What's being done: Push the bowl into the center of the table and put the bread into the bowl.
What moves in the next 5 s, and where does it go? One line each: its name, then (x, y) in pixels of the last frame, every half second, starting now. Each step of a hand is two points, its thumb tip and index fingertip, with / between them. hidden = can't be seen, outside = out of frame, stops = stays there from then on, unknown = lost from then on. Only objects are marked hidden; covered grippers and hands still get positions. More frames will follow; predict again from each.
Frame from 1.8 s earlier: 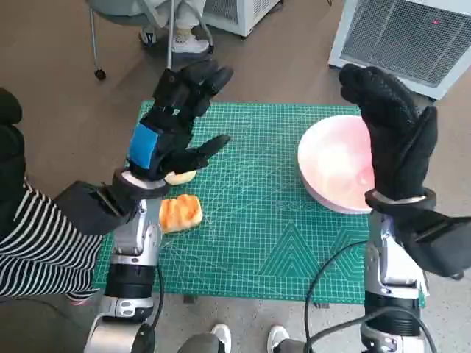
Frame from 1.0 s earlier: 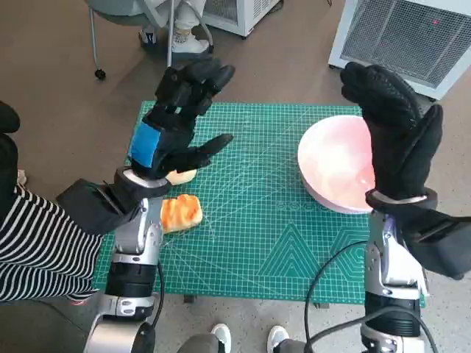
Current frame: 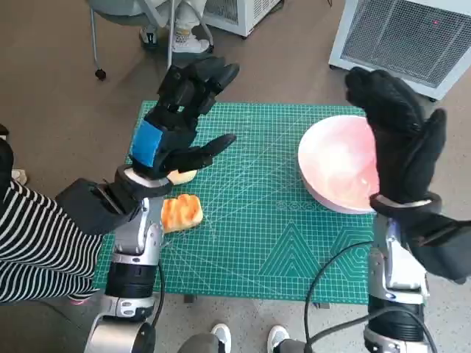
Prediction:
pink bowl: (353, 164) (353, 164) (353, 164) (349, 164) (339, 164) (328, 164) (304, 165) (282, 166) (266, 167) stops
left robot hand: (235, 136)/(238, 67) (234, 135)/(237, 66) (233, 135)/(236, 66) (231, 135)/(233, 66) (229, 138)/(228, 68) (226, 140)/(224, 69) (220, 139)/(217, 70) (218, 139)/(213, 70) (218, 139)/(215, 71) (224, 141)/(221, 72) (230, 142)/(226, 73)
right robot hand: (441, 110)/(351, 71) outside outside outside outside (435, 140)/(399, 132) (406, 130)/(371, 124) (382, 122)/(347, 117) (369, 117)/(332, 110) (394, 115)/(337, 97) (418, 114)/(343, 83)

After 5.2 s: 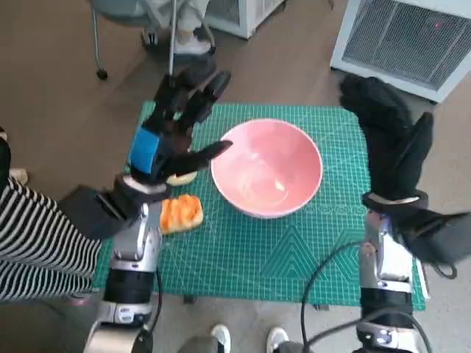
left robot hand: (232, 143)/(229, 74) (241, 144)/(247, 65) (221, 149)/(228, 73) (186, 177)/(206, 108) (152, 205)/(183, 144) (136, 233)/(180, 174) (149, 240)/(190, 188) (161, 245)/(199, 195) (166, 243)/(199, 199) (170, 235)/(199, 198) (172, 232)/(196, 202)
right robot hand: (428, 113)/(345, 77) (419, 118)/(330, 79) (417, 117)/(328, 79) (418, 118)/(329, 81) (419, 118)/(330, 82) (419, 120)/(331, 82) (422, 119)/(333, 82) (422, 121)/(333, 85) (422, 126)/(335, 90) stops

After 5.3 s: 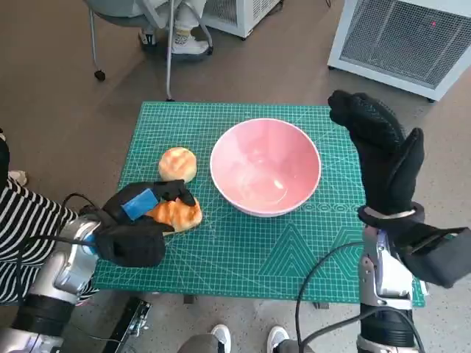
long ridged bread: (172, 215) (173, 215) (175, 215) (175, 204) (175, 192) (176, 168) (207, 116) (258, 109) (269, 127) (269, 147) (269, 168)
left robot hand: (174, 229)/(194, 204) (174, 229)/(194, 209) (177, 229)/(195, 210) (176, 220)/(193, 200) (175, 209)/(192, 188) (176, 187)/(193, 165) (204, 141)/(222, 115) (257, 129)/(277, 104) (272, 141)/(294, 113) (275, 158)/(301, 125) (279, 174)/(308, 137)
right robot hand: (418, 129)/(333, 93) (416, 128)/(333, 94) (415, 127)/(333, 93) (417, 127)/(334, 93) (419, 126)/(335, 93) (422, 127)/(338, 92) (426, 129)/(341, 93) (431, 134)/(348, 94) (431, 135)/(349, 95) stops

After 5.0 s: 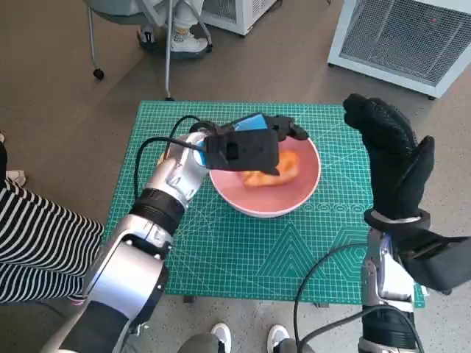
left robot hand: (279, 174)/(308, 137) (255, 153)/(291, 94) (194, 124)/(226, 43) (161, 131)/(205, 51) (160, 154)/(197, 87) (166, 175)/(191, 119) (173, 180)/(194, 129) (175, 188)/(195, 140) (177, 188)/(196, 145) (177, 186)/(195, 152) (175, 183)/(193, 154)
right robot hand: (429, 137)/(348, 97) (427, 136)/(346, 97) (427, 136)/(345, 97) (425, 137)/(343, 98) (422, 134)/(340, 97) (421, 131)/(338, 96) (424, 132)/(340, 97) (425, 136)/(342, 100) stops

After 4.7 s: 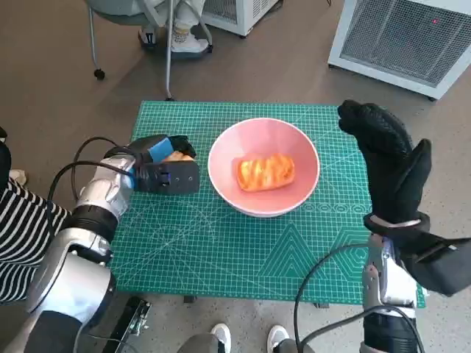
round bread bun: (177, 166) (175, 163) (183, 140) (208, 145) (233, 150) (253, 168) (259, 192) stops
left robot hand: (177, 185)/(195, 154) (174, 182)/(192, 153) (175, 157)/(199, 125) (199, 164)/(226, 130) (224, 170)/(252, 135) (241, 182)/(276, 142) (247, 194)/(287, 143) (244, 176)/(276, 112) (225, 132)/(244, 56) (207, 124)/(224, 33) (199, 131)/(219, 35)
right robot hand: (426, 140)/(343, 103) (426, 139)/(343, 103) (426, 138)/(343, 102) (426, 138)/(343, 103) (426, 139)/(342, 103) (426, 140)/(343, 103) (428, 139)/(344, 103) (434, 134)/(348, 96) (447, 120)/(354, 80) (452, 104)/(354, 62) (450, 98)/(352, 57)

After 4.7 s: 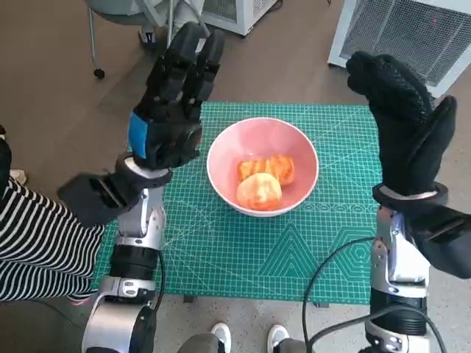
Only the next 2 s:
left robot hand: (199, 129)/(219, 32) (198, 132)/(220, 37) (197, 134)/(220, 43) (196, 134)/(219, 46) (195, 133)/(218, 47)
right robot hand: (451, 97)/(353, 55) (449, 99)/(352, 59) (446, 101)/(350, 62) (443, 103)/(348, 64) (437, 106)/(346, 66)

